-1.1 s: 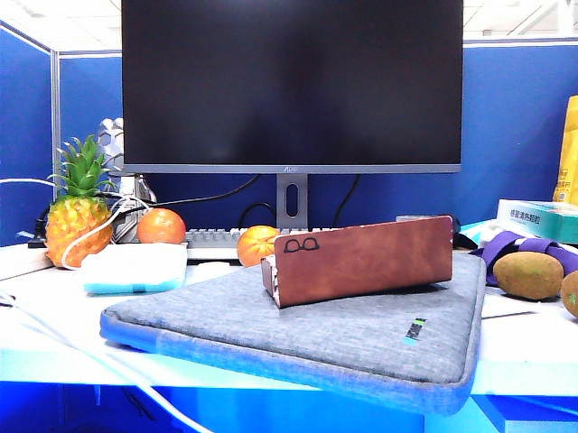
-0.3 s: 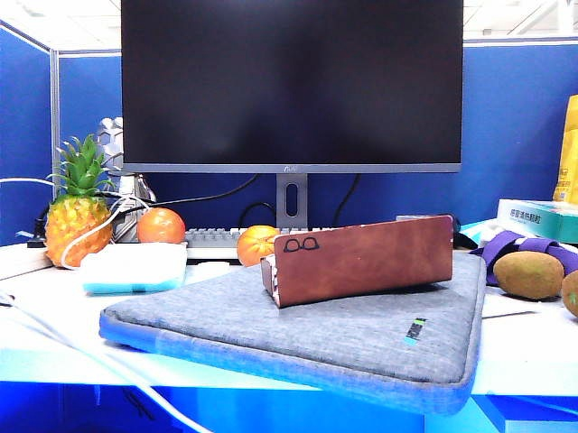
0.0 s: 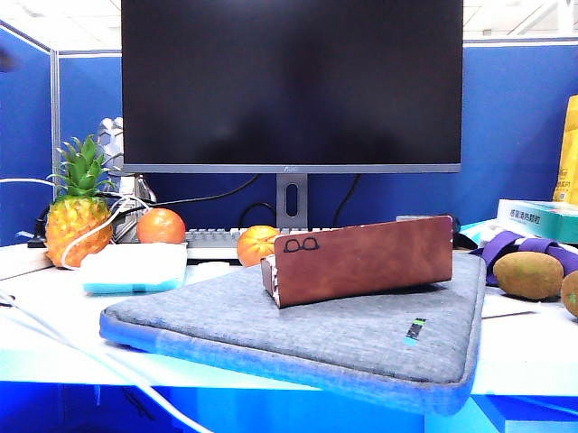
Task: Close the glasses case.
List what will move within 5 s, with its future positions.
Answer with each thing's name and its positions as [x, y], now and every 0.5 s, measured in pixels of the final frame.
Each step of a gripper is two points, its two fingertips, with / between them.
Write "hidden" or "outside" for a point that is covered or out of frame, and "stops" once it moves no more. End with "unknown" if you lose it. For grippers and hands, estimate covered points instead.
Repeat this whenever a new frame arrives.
brown leather glasses case: [359, 262] [359, 262] [359, 262] [359, 262] [359, 262] [358, 261] [350, 257] [323, 255] stops
robot's left gripper: [15, 66]/[15, 66] [113, 96]/[113, 96] [134, 106]/[137, 104] [137, 108]/[139, 107] [137, 109]/[139, 107] [138, 120]/[140, 119] [140, 134]/[142, 132] [143, 148]/[145, 146] [145, 145]/[147, 144] [154, 139]/[156, 137] [153, 141]/[155, 139]
robot's right gripper: outside [453, 156]/[453, 156] [383, 231]/[383, 231] [364, 210]/[364, 210] [367, 194]/[367, 194] [393, 251]/[393, 251] [372, 247]/[372, 247] [335, 205]/[335, 205] [316, 147]/[316, 147] [382, 180]/[382, 180] [357, 229]/[357, 229]

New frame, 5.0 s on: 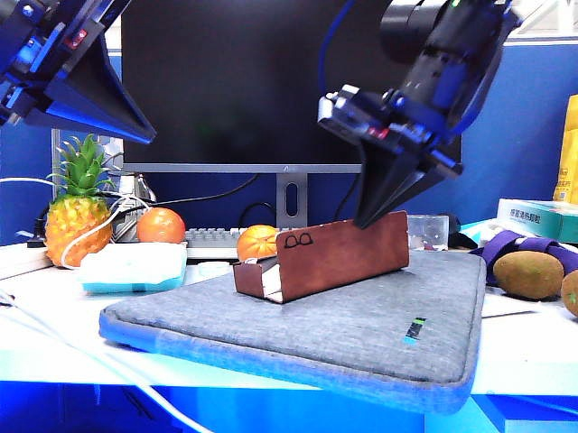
brown leather glasses case: [326, 258] [320, 258] [314, 260] [311, 268] stops
robot's left gripper: [153, 140]/[155, 139] [152, 142]/[154, 140] [151, 147]/[153, 146] [117, 96]/[120, 95] outside outside outside outside outside outside outside
robot's right gripper: [359, 228]/[359, 228] [337, 225]/[337, 225] [300, 196]/[300, 196] [319, 16]/[319, 16] outside outside outside outside [575, 131]/[575, 131] [567, 116]/[567, 116] [566, 111]/[566, 111]

